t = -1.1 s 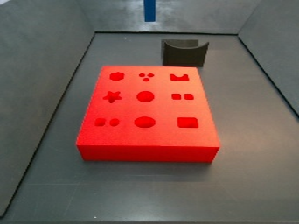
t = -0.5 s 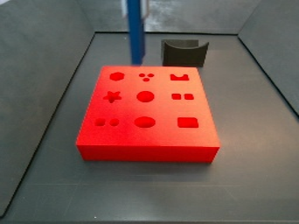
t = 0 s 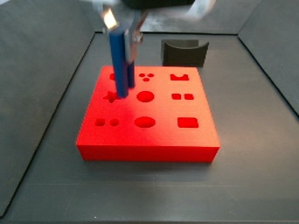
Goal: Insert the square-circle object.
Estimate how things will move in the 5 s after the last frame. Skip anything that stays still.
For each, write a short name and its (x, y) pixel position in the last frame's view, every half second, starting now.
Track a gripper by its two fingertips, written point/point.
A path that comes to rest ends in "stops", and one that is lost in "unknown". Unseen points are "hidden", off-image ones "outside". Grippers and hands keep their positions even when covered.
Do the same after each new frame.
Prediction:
blue square-circle peg: (122, 60) (121, 73) (119, 83) (111, 83) (103, 83) (100, 90) (98, 96) (98, 97) (101, 97) (103, 103) (105, 110)
gripper: (135, 59)/(113, 54) (129, 86)/(114, 76) (125, 92)/(117, 79) (113, 93)/(112, 79) (100, 91)/(105, 77) (96, 97)/(102, 82) (93, 104)/(100, 89) (94, 106)/(100, 90) (95, 105)/(102, 89) (103, 111)/(109, 96) (100, 120)/(106, 104)

